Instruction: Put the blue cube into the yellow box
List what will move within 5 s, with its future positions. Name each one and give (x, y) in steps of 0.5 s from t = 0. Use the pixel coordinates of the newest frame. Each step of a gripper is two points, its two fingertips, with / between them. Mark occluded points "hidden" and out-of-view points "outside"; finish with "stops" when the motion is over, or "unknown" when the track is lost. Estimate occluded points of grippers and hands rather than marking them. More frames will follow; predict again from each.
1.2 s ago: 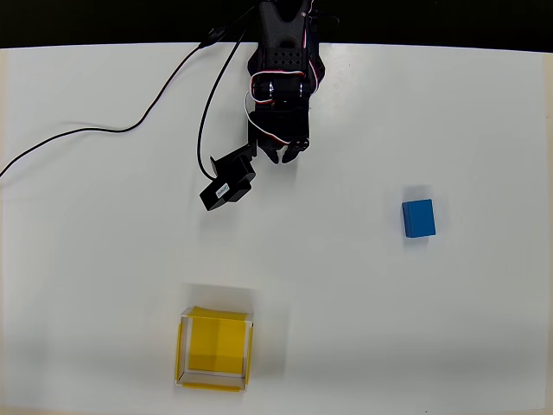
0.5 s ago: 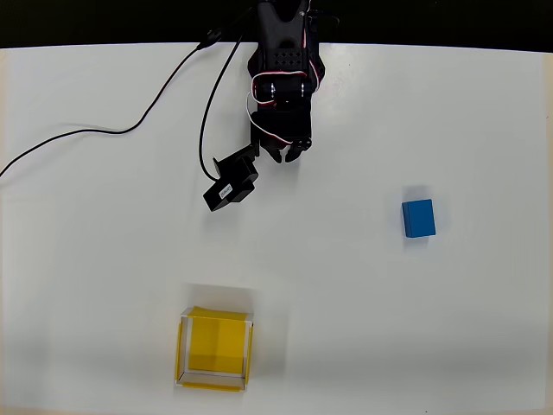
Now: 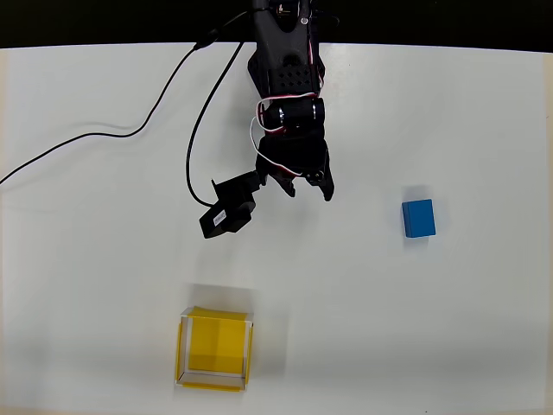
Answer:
blue cube: (418, 218) hidden hidden hidden hidden (350, 291) (243, 354) (199, 355) (203, 352) (217, 340) (219, 337)
black robot gripper: (292, 197)/(327, 201) (337, 210)/(374, 212) (381, 223)/(420, 224) (402, 225)/(435, 223) (398, 233)/(426, 230) (335, 293)/(366, 292) (226, 358)/(259, 361) (183, 359)/(215, 366) (184, 359)/(222, 367) (190, 355)/(224, 363) (226, 285)/(242, 286)

